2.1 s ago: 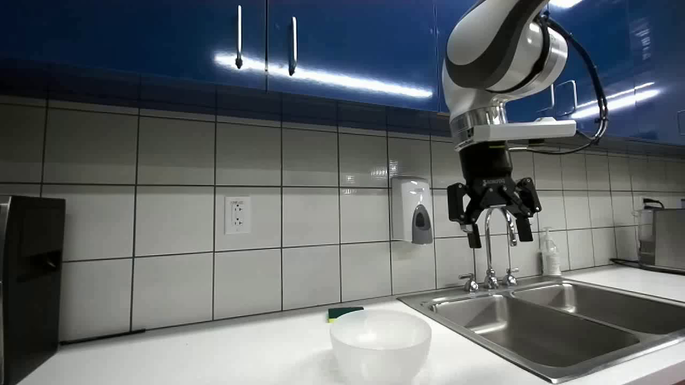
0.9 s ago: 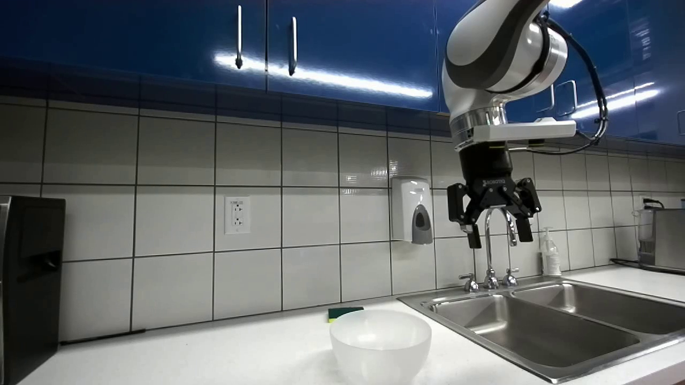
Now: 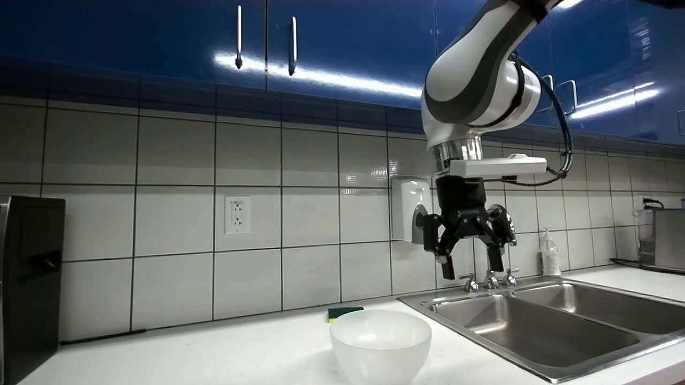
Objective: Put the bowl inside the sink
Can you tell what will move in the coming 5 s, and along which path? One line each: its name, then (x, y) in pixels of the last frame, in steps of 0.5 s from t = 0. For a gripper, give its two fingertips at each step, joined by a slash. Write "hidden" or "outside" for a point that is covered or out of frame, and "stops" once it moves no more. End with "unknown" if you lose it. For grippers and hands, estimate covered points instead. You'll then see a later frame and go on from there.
translucent white plastic bowl: (381, 346) (381, 346) (381, 346) (381, 346) (381, 346) (381, 346) (381, 346) (381, 346) (385, 342) (391, 336) (415, 318)
gripper: (494, 270)/(452, 278) (462, 289)/(421, 297) (426, 293)/(386, 302) (393, 295)/(352, 304) (377, 310)/(335, 320) (360, 326)/(318, 339) (356, 339)/(315, 353) (353, 342)/(316, 354) (345, 348)/(332, 353) (347, 342)/(345, 343) (366, 313)/(364, 314)

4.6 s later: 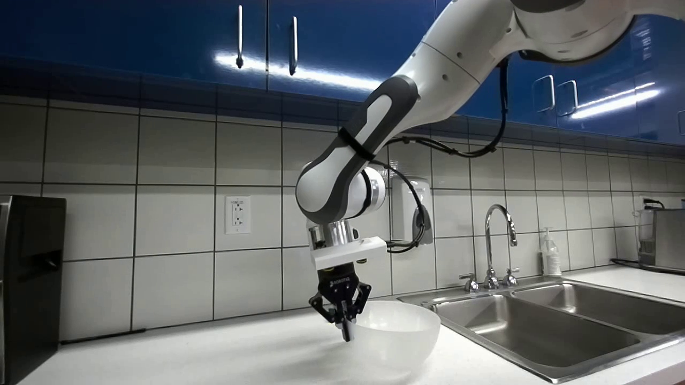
translucent white plastic bowl: (392, 335) (420, 314) (449, 294) (482, 278) (513, 274) (530, 276) (537, 287) (541, 302) (542, 316) (543, 327) (545, 338)
gripper: (350, 338)/(348, 339) (371, 308)/(369, 308) (399, 289)/(397, 290) (441, 280)/(439, 281) (481, 275)/(479, 276) (492, 275)/(491, 276) (505, 286)/(503, 287) (509, 303)/(507, 303) (511, 319)/(510, 319) (514, 336)/(513, 336) (514, 340)/(513, 341)

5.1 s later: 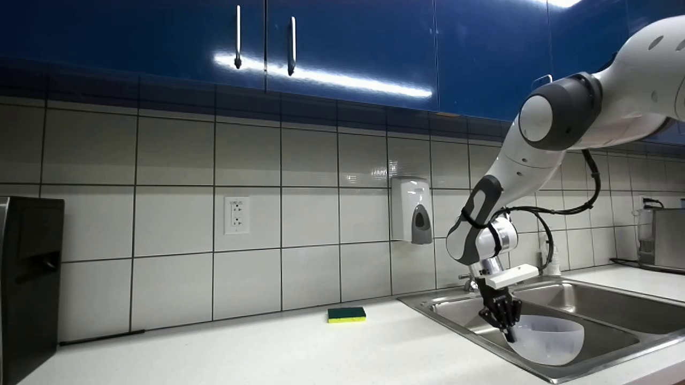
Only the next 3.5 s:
gripper: (514, 341)/(513, 342) (519, 336)/(504, 343) (517, 312)/(494, 323) (520, 292)/(496, 301) (529, 279)/(503, 287) (542, 281)/(513, 288) (560, 287)/(529, 294) (582, 288)/(549, 295)

